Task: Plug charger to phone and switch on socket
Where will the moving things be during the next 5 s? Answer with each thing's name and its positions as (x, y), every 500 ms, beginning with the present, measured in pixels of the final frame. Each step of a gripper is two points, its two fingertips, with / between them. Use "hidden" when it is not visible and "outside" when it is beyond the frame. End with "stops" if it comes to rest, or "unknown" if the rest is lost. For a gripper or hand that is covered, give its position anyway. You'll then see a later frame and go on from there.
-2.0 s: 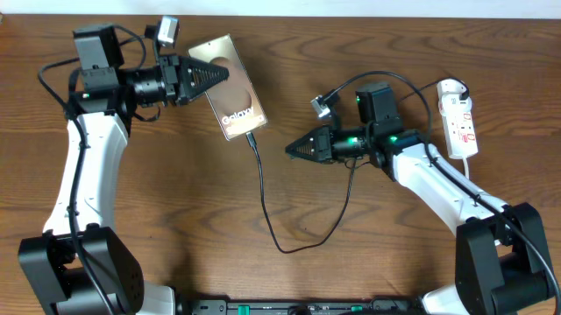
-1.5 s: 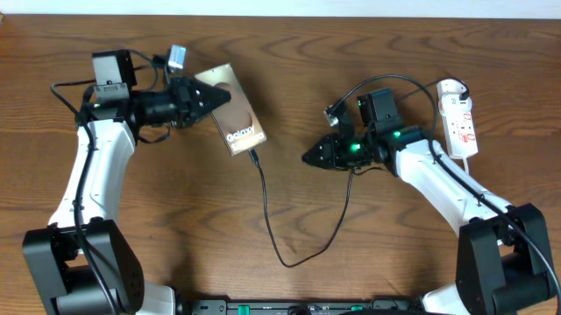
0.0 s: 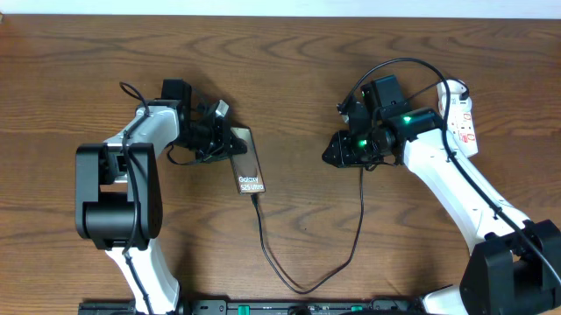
robot's left gripper: (245, 152)/(246, 151) (235, 156)/(241, 154) (214, 155)/(229, 151) (191, 150)/(209, 146) (145, 106)/(191, 99) (137, 108)/(188, 101) stops
robot's right gripper: (325, 157)/(335, 157) (325, 157)/(336, 158) (326, 158)/(338, 158) (338, 153)/(347, 153) (459, 121)/(459, 121) (520, 119)/(520, 119) (490, 114)/(490, 114) (478, 111)/(478, 111) (477, 108)/(477, 108) (474, 113)/(474, 113) (473, 112)/(473, 112)

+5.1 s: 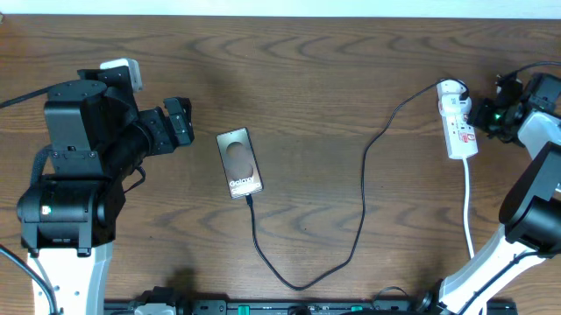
robot's right gripper: (472, 112)/(472, 112) (471, 112)/(471, 112) (470, 111)/(470, 111) (469, 112)/(469, 112) (469, 114)/(469, 114) (469, 114)/(469, 114) (468, 113)/(468, 113) (465, 115)/(465, 115) (461, 125)/(461, 125) (484, 107)/(488, 109) (448, 150)/(494, 163)

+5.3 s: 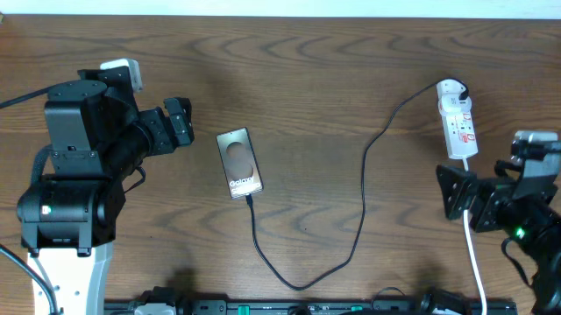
robot's left gripper: (137, 108)/(189, 101) (138, 109)/(190, 102) (138, 109)/(189, 102) (138, 109)/(189, 102) (138, 109)/(189, 102) (118, 129)/(174, 125) (142, 163)/(192, 165) (152, 179)/(199, 182) stops
robot's right gripper: (438, 168)/(492, 163) (409, 167)/(465, 153) (392, 181)/(439, 172) stops

